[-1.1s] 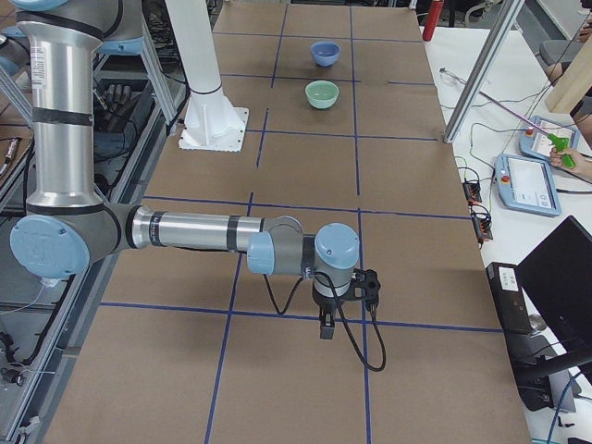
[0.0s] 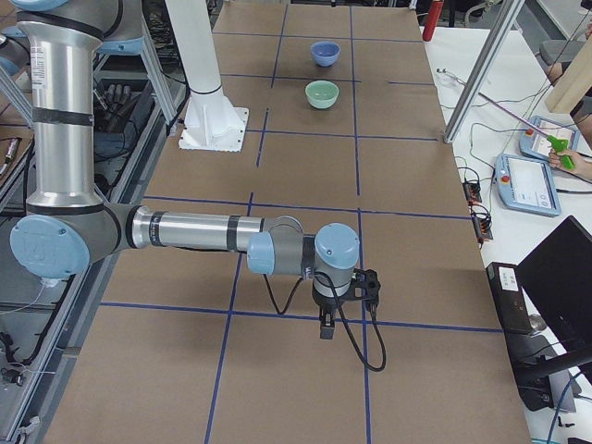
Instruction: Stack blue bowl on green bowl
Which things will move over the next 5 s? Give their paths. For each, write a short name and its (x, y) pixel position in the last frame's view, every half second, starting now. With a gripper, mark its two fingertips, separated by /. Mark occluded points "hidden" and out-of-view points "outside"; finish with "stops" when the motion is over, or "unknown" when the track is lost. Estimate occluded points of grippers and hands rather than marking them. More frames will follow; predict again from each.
blue bowl: (325, 54) (325, 54) (325, 54) (325, 51) (324, 37) (323, 22) (324, 33) (325, 50) (324, 61) (322, 71) (321, 81)
left gripper: outside outside outside (320, 47)/(320, 43) (321, 31)/(321, 28) (323, 16)/(323, 13) (322, 27)/(322, 24) (322, 43)/(322, 39) (321, 54)/(321, 51) (319, 65)/(319, 61) (318, 75)/(318, 71)

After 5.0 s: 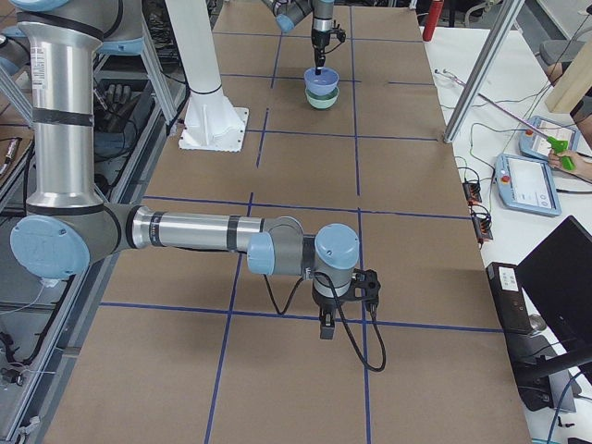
left gripper: (318, 75)/(318, 71) (322, 70)/(322, 65) (325, 65)/(325, 60) (330, 49)/(330, 44) (336, 19)/(335, 14) outside outside outside outside outside outside

